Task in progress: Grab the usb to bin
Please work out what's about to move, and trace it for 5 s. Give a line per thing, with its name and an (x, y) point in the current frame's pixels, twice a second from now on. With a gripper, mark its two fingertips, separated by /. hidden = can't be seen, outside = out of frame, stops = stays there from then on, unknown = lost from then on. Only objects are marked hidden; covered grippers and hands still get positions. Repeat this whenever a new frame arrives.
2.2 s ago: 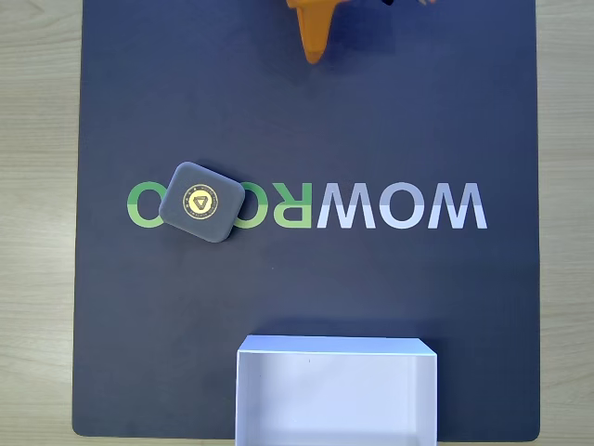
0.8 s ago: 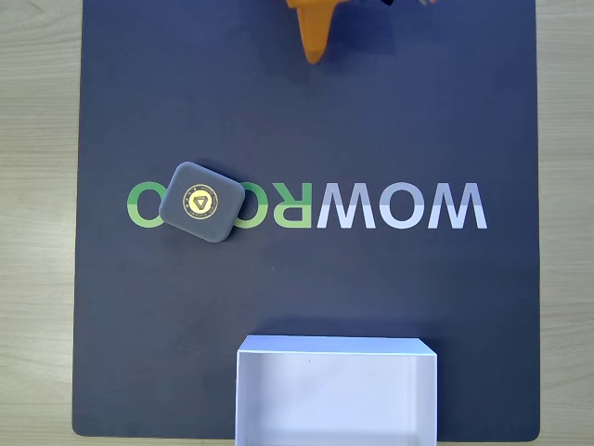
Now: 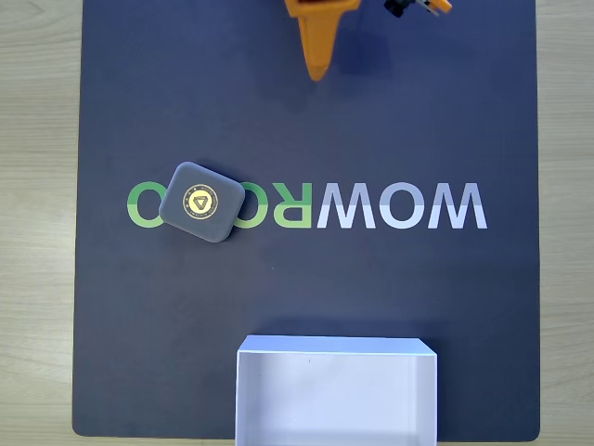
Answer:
dark gray USB case with gold emblem: (201, 202) (201, 202) (201, 202) (201, 202) (201, 202) (201, 202) (201, 202) (201, 202) (203, 202) (244, 228) (289, 226)
gripper: (309, 88)/(310, 87) (291, 158)/(292, 157) (202, 138)/(204, 138) (161, 167)/(170, 169) (177, 169)/(245, 182) (222, 174)/(286, 179) (224, 190)/(287, 193) (219, 190)/(281, 195) (210, 187)/(253, 192) (226, 210)/(275, 211) (287, 205)/(362, 193)

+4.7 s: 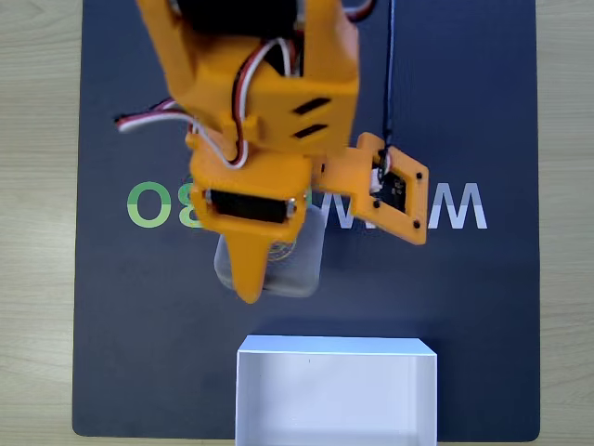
dark gray USB case with gold emblem: (271, 246) (301, 213) (299, 383) (304, 437) (335, 432) (346, 412) (344, 412) stops
gripper: (260, 226)/(317, 220) (284, 192)/(365, 181) (293, 341)/(362, 329) (300, 435)/(356, 424) (328, 429)/(379, 411) (336, 401)/(392, 381) (337, 403)/(409, 376) (340, 412)/(459, 356) (321, 340)/(468, 292) (324, 113)/(327, 113) (309, 88)/(310, 87)

